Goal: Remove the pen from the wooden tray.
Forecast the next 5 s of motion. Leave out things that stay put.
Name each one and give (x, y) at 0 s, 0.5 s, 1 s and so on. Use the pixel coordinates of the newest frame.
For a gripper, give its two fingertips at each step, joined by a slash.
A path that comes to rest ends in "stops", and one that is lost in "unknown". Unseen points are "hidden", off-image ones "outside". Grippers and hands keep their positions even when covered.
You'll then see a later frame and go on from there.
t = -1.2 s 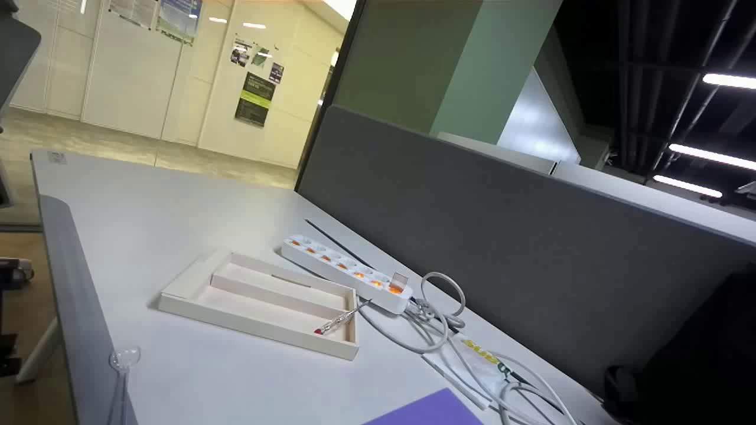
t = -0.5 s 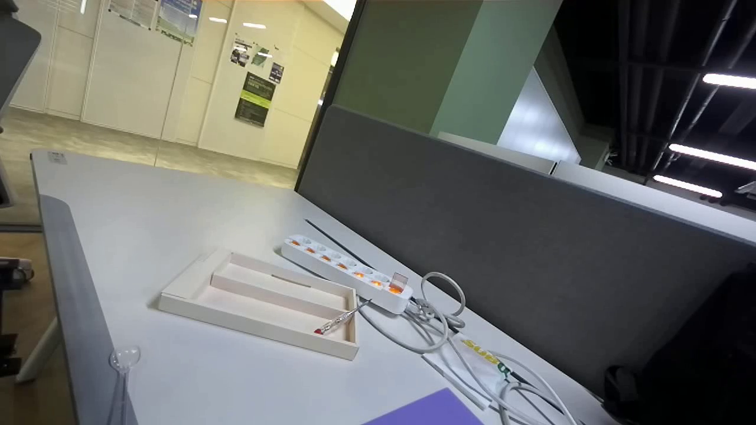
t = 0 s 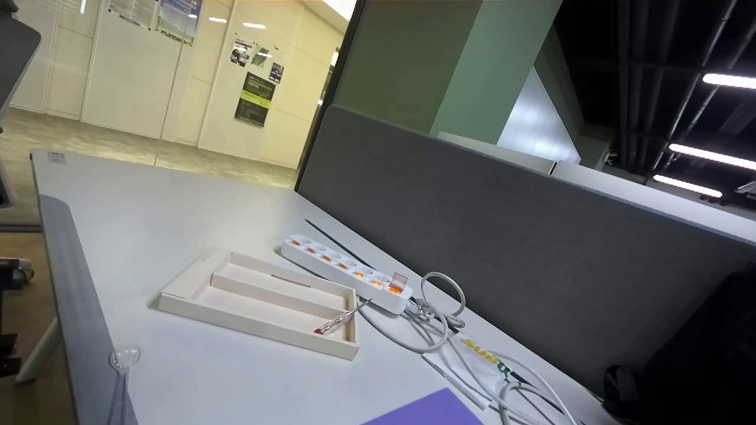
gripper: outside (522, 4)/(416, 10) (449, 201)/(377, 187) (429, 227)/(364, 210) (408, 249)/(349, 229) (351, 302)/(300, 278) (354, 322)/(306, 297) (355, 319)/(308, 297) (346, 327)/(298, 305) (342, 334)/(299, 313) (331, 331)/(312, 322)

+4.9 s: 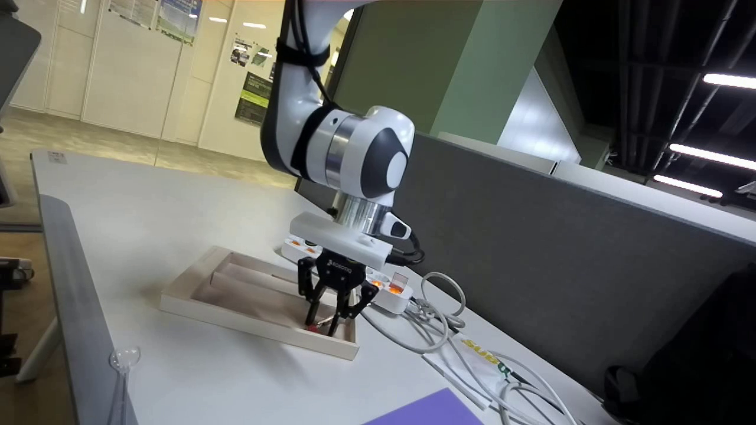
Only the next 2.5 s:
clear pen with red cap: (327, 320) (346, 296) (396, 332) (449, 373) (433, 412) hidden
gripper: (331, 332)/(310, 322) (346, 303)/(338, 299) (416, 286)/(407, 281) (483, 375)/(471, 366) outside/(426, 423) outside

